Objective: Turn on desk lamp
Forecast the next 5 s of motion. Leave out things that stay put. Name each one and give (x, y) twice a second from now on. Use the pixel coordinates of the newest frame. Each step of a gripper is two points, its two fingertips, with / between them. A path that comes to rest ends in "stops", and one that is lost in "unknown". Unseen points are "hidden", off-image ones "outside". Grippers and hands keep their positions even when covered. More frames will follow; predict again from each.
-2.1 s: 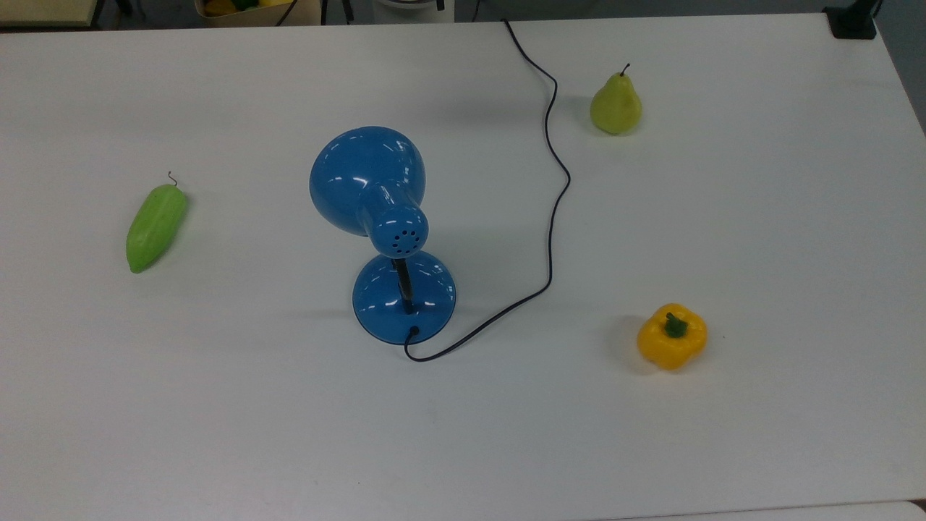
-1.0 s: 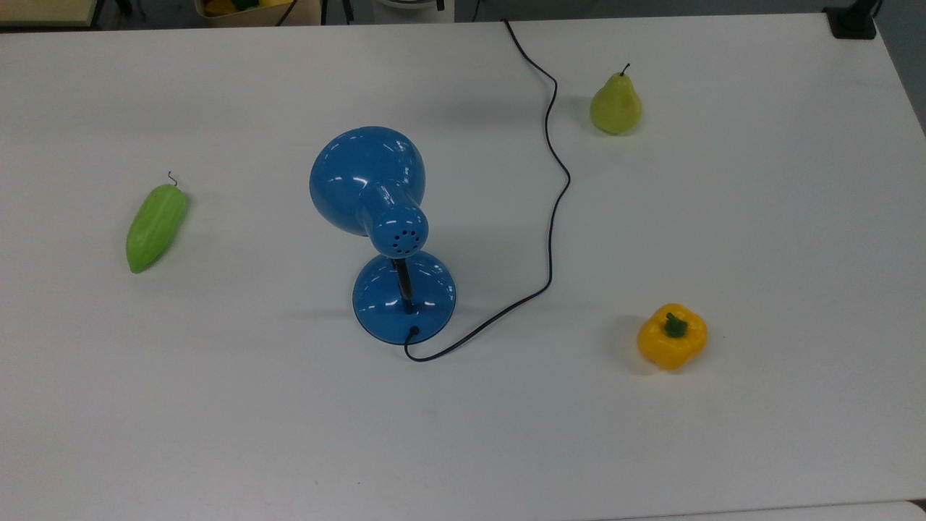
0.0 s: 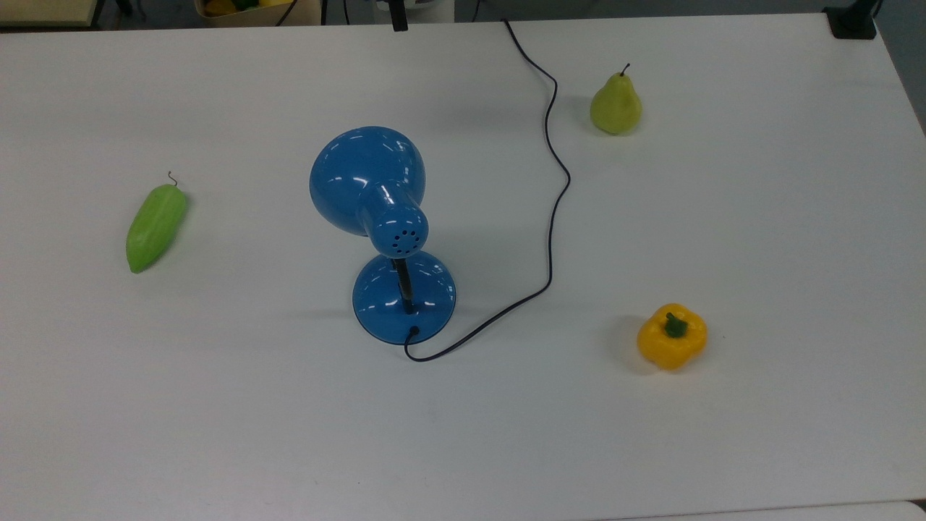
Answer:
black robot gripper: (396, 30)/(404, 29) (404, 47)/(411, 46) (407, 94)/(414, 92) (407, 155)/(413, 154) (403, 199)/(409, 197) (399, 235)/(406, 233) (394, 253)/(401, 252) (390, 260)/(396, 258) stops

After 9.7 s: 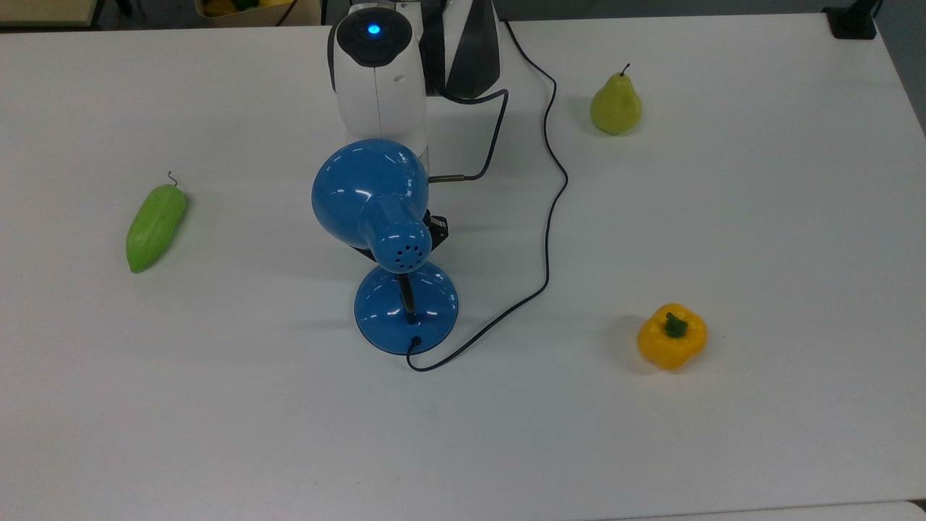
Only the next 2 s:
black robot gripper: (399, 276)/(405, 275) (401, 278)/(407, 276) (401, 268)/(407, 267) (409, 161)/(429, 158) outside

